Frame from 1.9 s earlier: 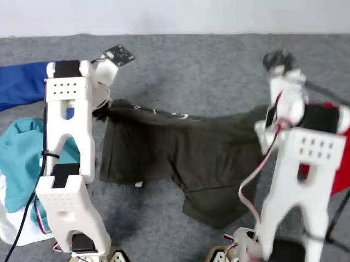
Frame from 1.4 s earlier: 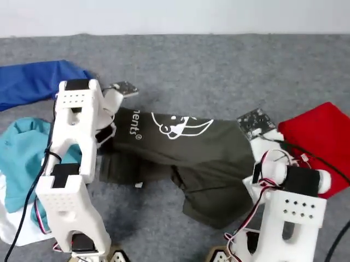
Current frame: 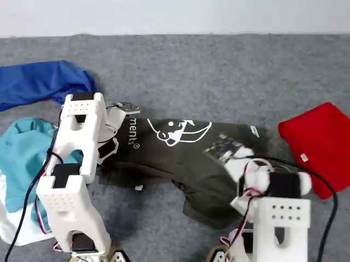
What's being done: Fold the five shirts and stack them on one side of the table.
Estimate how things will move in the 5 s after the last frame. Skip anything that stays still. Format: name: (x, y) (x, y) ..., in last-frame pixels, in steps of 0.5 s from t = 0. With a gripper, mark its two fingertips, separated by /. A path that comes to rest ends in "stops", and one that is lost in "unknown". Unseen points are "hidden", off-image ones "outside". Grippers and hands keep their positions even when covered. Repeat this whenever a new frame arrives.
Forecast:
dark green printed T-shirt: (189, 162) (189, 162) (189, 162) (189, 162) (189, 162) (190, 160) (191, 156) (193, 154) stops
left gripper: (106, 170)/(103, 170) (107, 170)/(103, 170) (112, 175)/(101, 171) (118, 170)/(104, 168) (120, 170)/(107, 168) (120, 170)/(107, 168) (120, 170)/(107, 168) (121, 168)/(107, 166) (119, 170)/(105, 167) (119, 163)/(106, 160) (119, 150)/(107, 148)
right gripper: (240, 194)/(243, 192) (235, 200)/(238, 198) (233, 197)/(243, 190) (244, 169)/(256, 162) (248, 157)/(259, 152) (249, 155)/(255, 152) (254, 146)/(258, 145) (260, 144)/(263, 143) (249, 159)/(258, 155) (232, 185)/(243, 179) (223, 203)/(235, 196)

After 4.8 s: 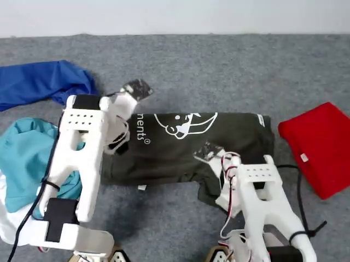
dark green printed T-shirt: (194, 153) (191, 153) (189, 152) (189, 152) (189, 152) (189, 152) (186, 149) (184, 146) stops
left gripper: (120, 154)/(107, 152) (117, 144)/(108, 142) (113, 134)/(108, 132) (120, 111)/(112, 111) (119, 111)/(111, 112) (119, 114)/(112, 115) (119, 114)/(112, 115) (119, 114)/(112, 115) (119, 116)/(111, 117) (116, 123)/(106, 122) (108, 129)/(96, 128)
right gripper: (222, 201)/(234, 195) (225, 205)/(237, 198) (228, 208)/(240, 200) (241, 210)/(250, 202) (234, 216)/(245, 207) (231, 208)/(233, 205) (235, 187)/(238, 184) (238, 165)/(241, 162) (236, 146)/(240, 144) (236, 139)/(243, 136) (249, 145)/(259, 141)

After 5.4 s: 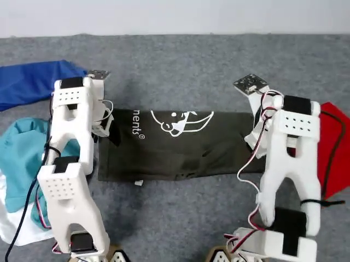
dark green printed T-shirt: (182, 144) (182, 144) (182, 144) (167, 140) (174, 141) (190, 140) (184, 140) (178, 139) (169, 137) (171, 138) (182, 139)
left gripper: (118, 146)/(97, 144) (117, 150)/(98, 146) (113, 148)/(109, 147) (98, 136)/(94, 135) (131, 136)/(127, 135) (166, 137)/(163, 135) (145, 131)/(142, 130) (124, 125)/(120, 124) (99, 118)/(95, 117) (104, 119)/(101, 118) (142, 127)/(139, 126)
right gripper: (250, 147)/(260, 144) (249, 151)/(259, 148) (249, 151)/(259, 148) (250, 151)/(260, 149) (255, 156)/(263, 158) (262, 170)/(267, 181) (237, 166)/(244, 172) (212, 163)/(221, 163) (180, 160)/(186, 157) (167, 163)/(174, 159) (194, 163)/(201, 159)

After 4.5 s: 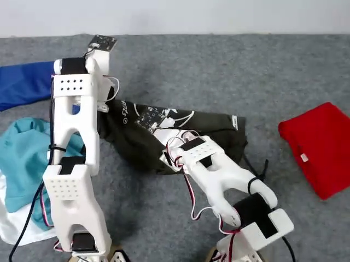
dark green printed T-shirt: (171, 138) (182, 139) (192, 140) (202, 141) stops
left gripper: (104, 119)/(101, 118) (142, 127)/(139, 126) (180, 136)/(176, 134) (218, 144)/(214, 142) (212, 135)/(203, 131) (205, 126)/(192, 120) (180, 124)/(169, 122) (167, 123)/(158, 122) stops
right gripper: (167, 163)/(174, 159) (194, 163)/(201, 159) (221, 163)/(229, 159) (247, 163)/(256, 159) (257, 163)/(266, 158) (267, 164)/(275, 157) (231, 146)/(242, 140) (194, 132)/(207, 126) (179, 132)/(191, 127) (187, 143)/(195, 138) (212, 152)/(217, 150)

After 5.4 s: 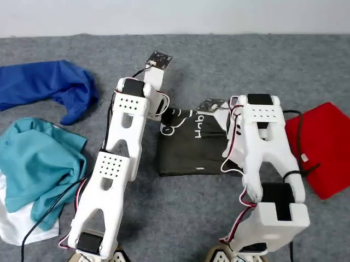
dark green printed T-shirt: (201, 142) (201, 142) (201, 142) (202, 141) (203, 141) (202, 140) (202, 140) (209, 135) (221, 127) (233, 118) (271, 118)
left gripper: (167, 123)/(157, 122) (167, 123)/(157, 122) (167, 123)/(157, 122) (167, 123)/(157, 122) (167, 123)/(157, 122) (165, 108)/(152, 109) (162, 93)/(147, 97) (163, 85)/(147, 90) (167, 81)/(149, 86) (170, 78)/(152, 83) (173, 78)/(153, 83)
right gripper: (229, 159)/(235, 157) (196, 141)/(208, 136) (185, 136)/(196, 131) (213, 128)/(219, 126) (237, 121)/(243, 119) (229, 127)/(236, 124) (220, 133)/(229, 129) (224, 129)/(232, 126) (235, 120)/(241, 118) (247, 112)/(251, 110) (288, 112)/(291, 112)

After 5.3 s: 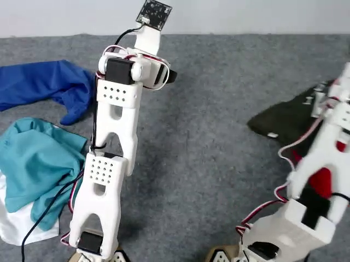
dark green printed T-shirt: (298, 119) (324, 145) (324, 148) (324, 151) stops
teal shirt: (39, 166) (39, 166) (39, 166) (39, 166) (39, 166) (39, 166) (41, 166) (77, 157) (110, 150) (133, 154) (157, 158)
left gripper: (174, 79)/(154, 83) (177, 80)/(156, 84) (169, 74)/(149, 79) (162, 67)/(141, 73) (155, 61)/(133, 68) (52, 115)/(36, 123) (38, 151)/(16, 157) (91, 134)/(79, 137) (140, 120)/(136, 122) (176, 123)/(168, 123) (213, 125)/(200, 125)
right gripper: (317, 113)/(320, 115) outside outside outside (311, 136)/(323, 137) (276, 164)/(287, 162) (276, 164)/(286, 162) (273, 164)/(283, 162) stops

